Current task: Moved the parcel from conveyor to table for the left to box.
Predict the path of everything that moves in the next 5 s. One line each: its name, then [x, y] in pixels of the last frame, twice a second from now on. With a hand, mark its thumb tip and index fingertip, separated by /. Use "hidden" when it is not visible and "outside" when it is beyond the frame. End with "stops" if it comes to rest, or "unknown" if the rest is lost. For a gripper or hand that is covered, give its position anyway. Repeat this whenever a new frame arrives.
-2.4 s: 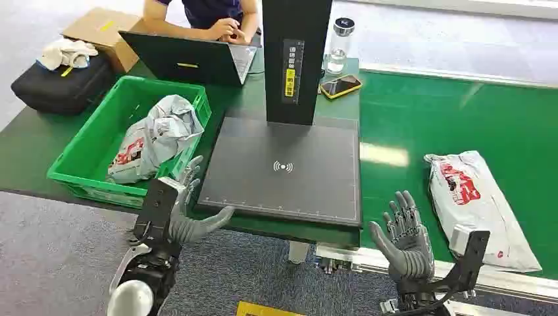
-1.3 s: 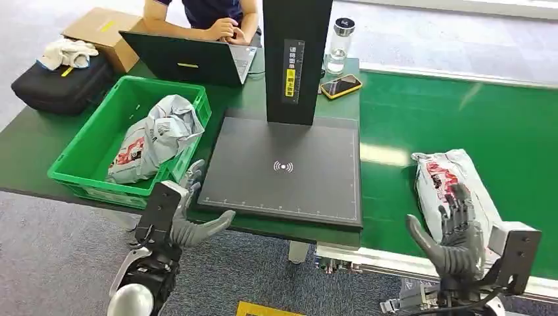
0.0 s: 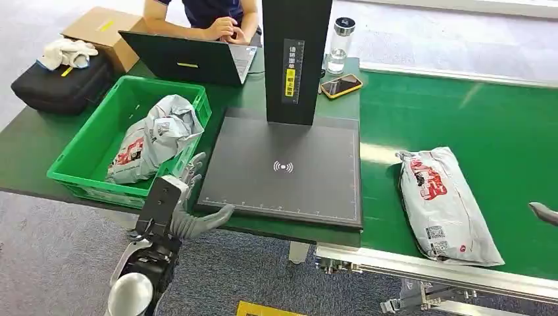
grey plastic parcel with red print: [445, 207] [438, 206] [431, 205] [424, 204] [418, 203] [412, 202] [406, 201] [400, 200] [394, 200] [393, 203] [399, 208]
right robot hand: [530, 205]/[557, 170] [519, 213]/[550, 175] [498, 215]/[526, 174] [460, 209]/[475, 170] [427, 207]/[436, 169] [416, 206]/[422, 170] [413, 207]/[415, 171] [397, 216]/[397, 178] [388, 225]/[387, 185] [388, 220]/[384, 189] [392, 216]/[389, 193]

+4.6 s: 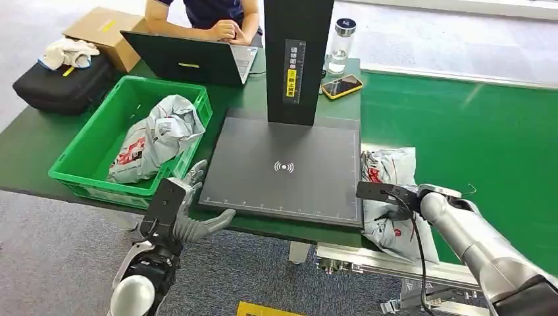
grey plastic parcel with red print: [393, 203] [399, 209] [399, 201] [395, 175] [390, 148] [401, 124] [428, 110] [373, 120] [326, 141] [331, 132] [316, 143]
left robot hand: [235, 211]/[206, 161] [234, 212]/[206, 161] [233, 212]/[204, 161] [231, 210]/[201, 160] [229, 208]/[199, 159] [230, 208]/[199, 159] [234, 210]/[204, 160] [241, 210]/[213, 158] [250, 212]/[226, 157] stops
right robot hand: [388, 218]/[384, 190] [392, 216]/[390, 193] [393, 205]/[393, 184] [395, 177]/[396, 159] [396, 149]/[400, 133] [411, 125]/[418, 111] [443, 121]/[452, 100] [395, 131]/[401, 106] [343, 142]/[341, 119] [341, 124]/[347, 110] [319, 134]/[328, 120]

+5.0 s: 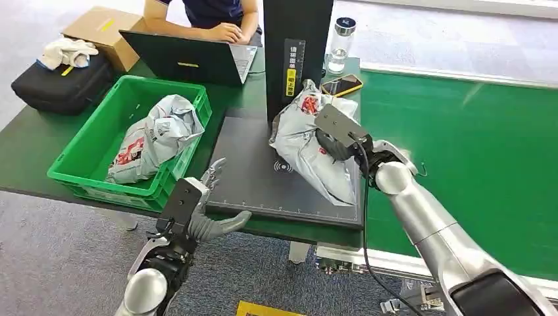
grey plastic parcel with red print: [316, 143] [302, 158] [301, 163] [300, 165] [298, 179] stops
left robot hand: [249, 213]/[225, 159] [253, 210]/[229, 156] [254, 210]/[229, 155] [256, 209]/[233, 154] [266, 211]/[245, 155] [267, 212]/[246, 156] [267, 212]/[245, 156] [265, 211]/[242, 155] [256, 210]/[232, 157] [247, 210]/[221, 159] [240, 211]/[212, 161]
right robot hand: [319, 134]/[328, 120] [302, 148]/[312, 132] [301, 153]/[310, 136] [300, 155]/[311, 138] [291, 182]/[314, 140] [293, 182]/[308, 137] [297, 170]/[310, 119] [330, 119]/[363, 54] [354, 143]/[389, 88] [373, 188]/[405, 149] [384, 218]/[414, 190]
human hand on the left: [237, 28]/[242, 36] [236, 28]/[240, 37] [235, 29]/[239, 38] [229, 21]/[239, 37] [233, 26]/[239, 38] [230, 23]/[239, 38] [228, 17]/[238, 35] [229, 18]/[238, 36] [231, 21]/[239, 36] [234, 25]/[239, 35] [235, 27]/[239, 36]

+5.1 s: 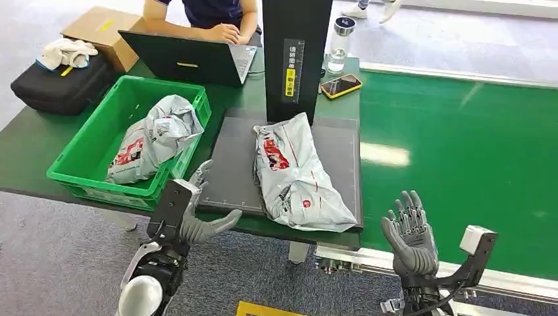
left robot hand: [240, 211]/[212, 161] [244, 205]/[215, 151] [277, 177]/[259, 108] [313, 178]/[314, 114] [323, 209]/[341, 150] [322, 213]/[341, 157] [317, 211]/[334, 157] [307, 203]/[318, 154] [307, 194]/[309, 153] [308, 191]/[304, 157] [308, 189]/[299, 164]
right robot hand: [384, 220]/[413, 192] [382, 222]/[411, 193] [373, 214]/[400, 182] [360, 205]/[386, 174] [375, 207]/[401, 185] [397, 214]/[426, 198] [432, 227]/[468, 213] [438, 228]/[476, 214] [435, 225]/[473, 209] [432, 223]/[470, 207] [430, 220]/[468, 205]

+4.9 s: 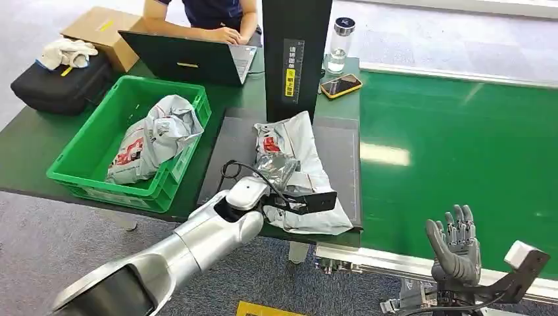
grey plastic parcel with red print: [297, 177] [290, 176] [293, 175] [279, 149] [265, 124] [240, 109] [198, 108] [155, 108] [126, 104] [116, 95] [133, 79]
left robot hand: [310, 189]/[299, 164] [303, 185]/[300, 165] [304, 182]/[303, 162] [274, 160]/[267, 141] [245, 138]/[230, 120] [212, 128]/[193, 111] [175, 137]/[157, 120] [139, 145]/[120, 128] [114, 143]/[97, 128] [106, 124]/[92, 113] [116, 75]/[102, 79]
right robot hand: [429, 221]/[466, 206] [434, 218]/[473, 201] [436, 220]/[476, 199] [438, 222]/[478, 202] [439, 225]/[480, 206] [435, 226]/[476, 206] [422, 226]/[461, 200] [409, 225]/[447, 195] [399, 224]/[437, 190] [395, 221]/[432, 184] [388, 217]/[423, 179]

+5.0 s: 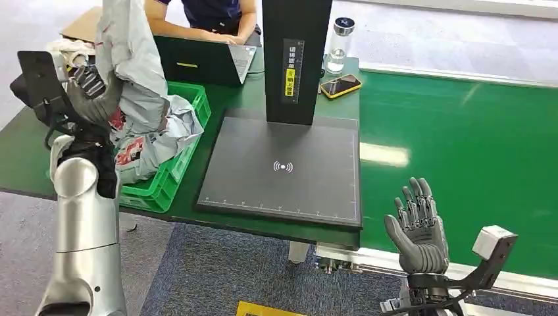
grey plastic parcel with red print: [133, 79] [142, 81] [145, 87] [145, 96] [130, 123] [126, 134] [130, 132] stops
left robot hand: [116, 75]/[102, 79] [127, 80]/[112, 84] [129, 87]/[114, 91] [130, 96]/[114, 100] [125, 125]/[110, 124] [129, 143]/[108, 134] [135, 135]/[99, 118] [135, 104]/[68, 71] [154, 135]/[72, 75] [261, 214]/[239, 144] [294, 234]/[282, 159]
right robot hand: [388, 217]/[423, 179] [386, 218]/[421, 180] [387, 219]/[422, 180] [387, 219]/[421, 181] [385, 220]/[420, 181] [384, 221]/[419, 182] [384, 221]/[420, 182] [384, 222]/[422, 182] [382, 224]/[422, 182] [365, 236]/[406, 189] [371, 253]/[414, 203]

